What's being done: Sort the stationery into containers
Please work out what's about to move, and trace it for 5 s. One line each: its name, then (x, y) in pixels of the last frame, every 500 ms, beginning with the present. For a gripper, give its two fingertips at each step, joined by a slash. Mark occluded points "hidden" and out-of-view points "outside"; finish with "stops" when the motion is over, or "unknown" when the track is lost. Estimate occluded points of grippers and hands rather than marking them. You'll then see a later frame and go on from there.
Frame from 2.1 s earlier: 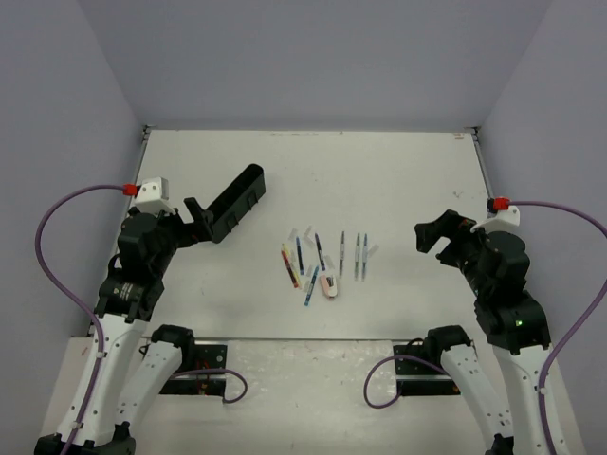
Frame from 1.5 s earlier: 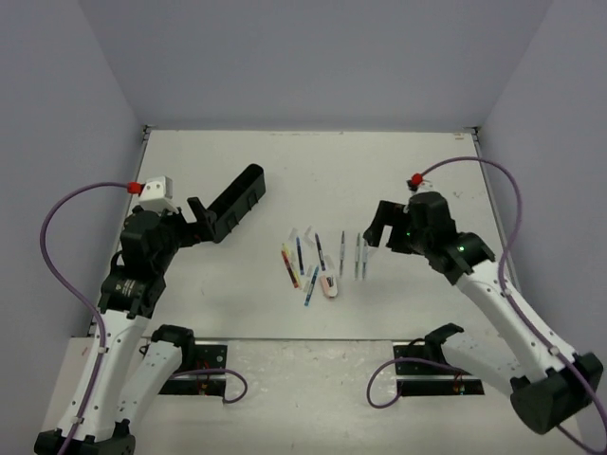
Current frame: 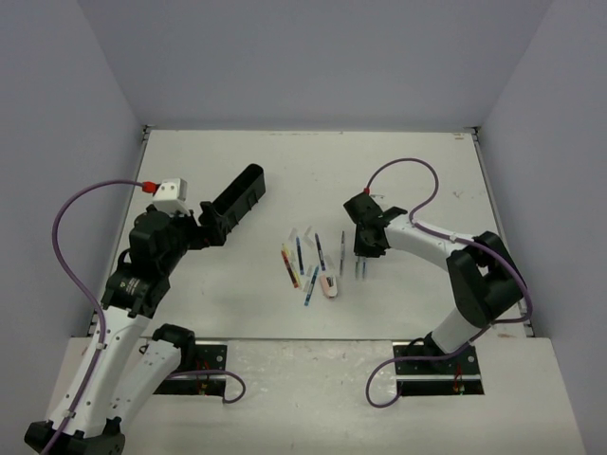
light blue pen: (364, 257) (364, 257) (363, 257) (364, 253) (369, 234) (367, 232) (366, 234) (372, 235) (378, 237) (377, 240) (375, 242)
robot's left gripper: (192, 219)/(226, 219) (194, 220)/(228, 220) (197, 220)/(231, 220) (198, 220)/(231, 221) (201, 222)/(235, 221) (264, 209)/(296, 212) (285, 210)/(315, 214) (291, 209)/(321, 216) (267, 196)/(300, 203) (282, 197)/(313, 206) (297, 215)/(318, 224)
robot's right gripper: (363, 254)/(367, 255) (364, 256)/(367, 256) (362, 259)/(366, 260) (363, 259)/(365, 259) (369, 236)/(371, 237) (362, 239)/(364, 239) (366, 237)/(368, 237) (372, 239)/(374, 239) (378, 240)/(379, 240) (379, 241)/(381, 241) (374, 247)/(376, 247)

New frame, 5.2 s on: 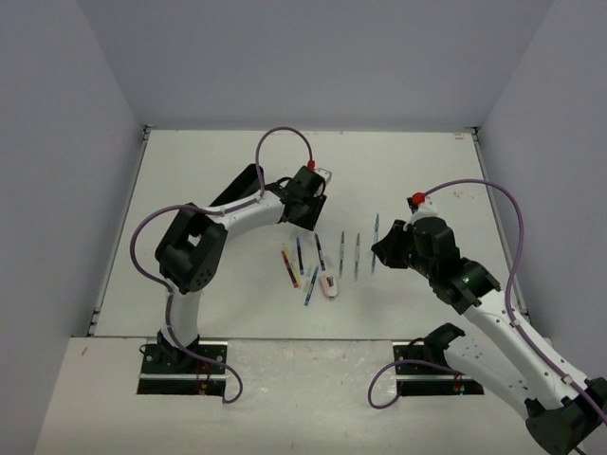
light blue pen: (375, 244) (372, 245) (370, 246) (358, 251) (338, 258) (319, 265) (311, 263) (311, 257) (311, 253) (313, 250) (313, 245)
clear pen cap: (308, 231) (308, 231) (308, 231) (309, 229) (310, 224) (311, 218) (309, 216) (305, 215) (309, 214) stops
robot's left gripper: (302, 221)/(313, 226) (307, 221)/(314, 223) (306, 226)/(312, 228) (309, 227)/(309, 227) (313, 211)/(313, 211) (309, 204)/(309, 204) (302, 208)/(302, 208) (302, 208)/(302, 208) (308, 209)/(308, 209) stops
robot's right gripper: (374, 246)/(376, 247) (371, 249)/(373, 249) (369, 250)/(371, 250) (367, 250)/(369, 250) (354, 246)/(355, 245) (325, 269)/(325, 268) (309, 268)/(310, 267) (311, 262)/(312, 261) (311, 259)/(312, 258) (313, 255)/(314, 254) (313, 250)/(314, 249)

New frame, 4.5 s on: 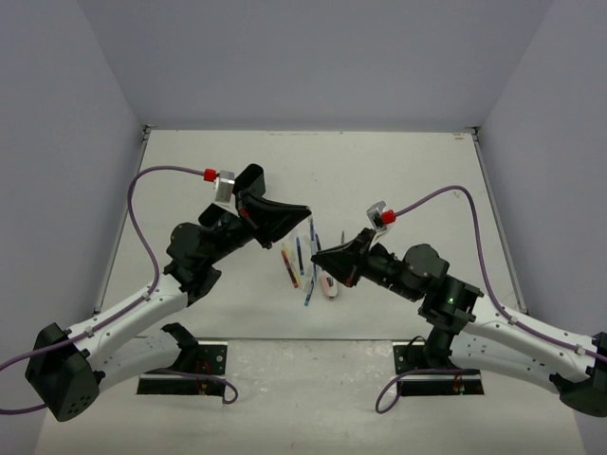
light blue pen: (313, 249) (313, 245) (309, 238) (308, 232) (307, 233) (304, 234) (306, 239) (309, 241) (312, 241) (310, 238) (305, 237)
robot's left gripper: (309, 209)/(309, 210) (308, 209)/(308, 209) (307, 207)/(307, 207) (309, 211)/(309, 213) (309, 214)/(310, 216) (306, 208)/(309, 226) (304, 190)/(310, 206) (313, 202)/(314, 203) (316, 204)/(316, 204) (308, 194)/(308, 194) (307, 194)/(315, 204)
robot's right gripper: (313, 255)/(314, 254) (313, 250)/(314, 249) (309, 243)/(310, 242) (309, 238)/(310, 236) (303, 239)/(306, 236) (291, 237)/(293, 235) (293, 244)/(295, 242) (296, 247)/(297, 245) (302, 246)/(303, 244) (299, 234)/(301, 232) (293, 237)/(294, 235)

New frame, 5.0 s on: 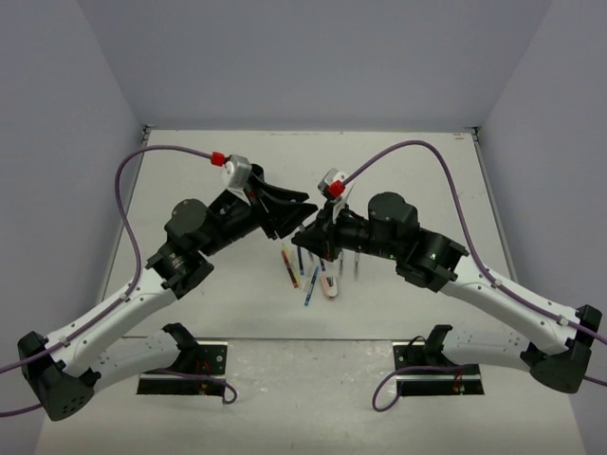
light blue pen: (305, 237) (314, 239) (303, 228) (233, 178) (208, 191) (210, 193) (209, 198) (218, 206) stops
clear pen cap: hidden (305, 214) hidden hidden hidden hidden hidden (219, 194) stops
robot's left gripper: (307, 194)/(315, 204) (318, 200)/(322, 205) (325, 212)/(325, 213) (263, 167)/(265, 167) (195, 170)/(197, 170) (201, 175)/(203, 174) (197, 179)/(208, 176) (187, 187)/(220, 178) (168, 195)/(205, 188) (176, 226)/(212, 220) (187, 226)/(222, 222)
robot's right gripper: (293, 237)/(294, 236) (305, 240)/(306, 238) (307, 235)/(308, 233) (307, 240)/(333, 217) (327, 230)/(360, 219) (323, 234)/(355, 223) (324, 232)/(356, 222) (327, 231)/(360, 223) (331, 231)/(364, 226) (359, 223)/(391, 229) (359, 248)/(372, 249)

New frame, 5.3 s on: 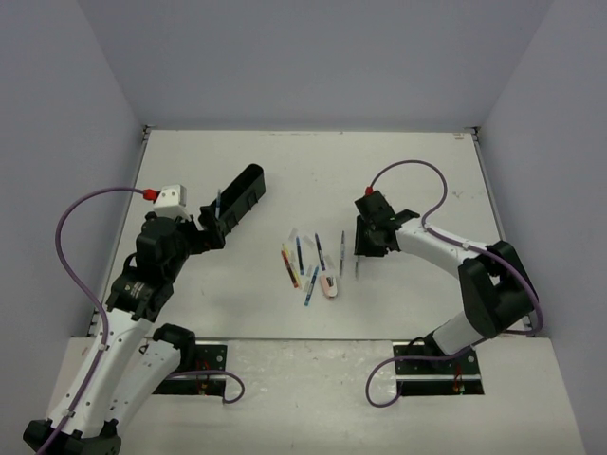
light green pen: (358, 256) (358, 256) (356, 256) (364, 248) (380, 234) (394, 230) (400, 238) (402, 244) (400, 244) stops
robot's left gripper: (188, 226)/(223, 223) (188, 226)/(223, 223) (189, 226)/(224, 223) (194, 226)/(228, 225) (252, 202)/(285, 209) (316, 210)/(345, 221) (362, 226)/(380, 238) (365, 243)/(374, 250) (372, 243)/(376, 247) (374, 244)/(375, 245) (366, 242)/(368, 243)
robot's right gripper: (358, 253)/(366, 254) (356, 256)/(364, 256) (355, 257)/(357, 257) (356, 229)/(358, 230) (377, 230)/(379, 230) (392, 231)/(394, 231) (401, 242)/(402, 242) (401, 244)/(403, 244) (398, 245)/(400, 245) stops

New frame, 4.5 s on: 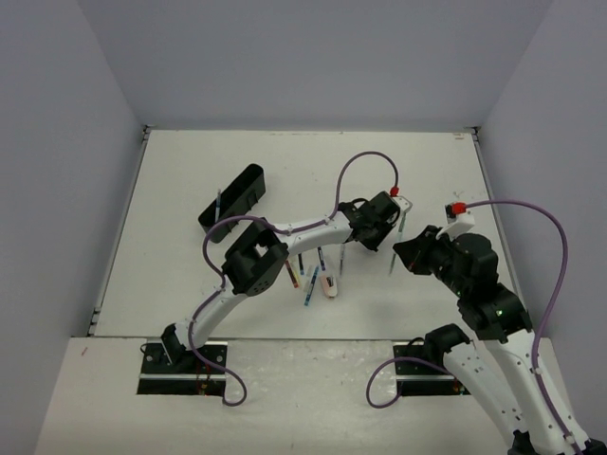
light green pen: (397, 244) (396, 245) (395, 246) (392, 246) (389, 246) (384, 248) (382, 248) (380, 249) stops
clear pen cap: (373, 250) hidden hidden hidden (360, 246) stops
robot's left gripper: (374, 244)/(375, 245) (366, 242)/(367, 243) (359, 242)/(364, 245) (346, 232)/(366, 242) (292, 205)/(321, 204) (286, 221)/(298, 222) (290, 240)/(294, 239) (292, 246)/(295, 245) (290, 249)/(292, 248) stops
robot's right gripper: (396, 245)/(398, 245) (395, 246)/(397, 246) (393, 246)/(395, 247) (393, 246)/(395, 247) (390, 247)/(392, 247) (384, 249)/(385, 249) (381, 249)/(383, 249) (379, 250)/(381, 250) stops

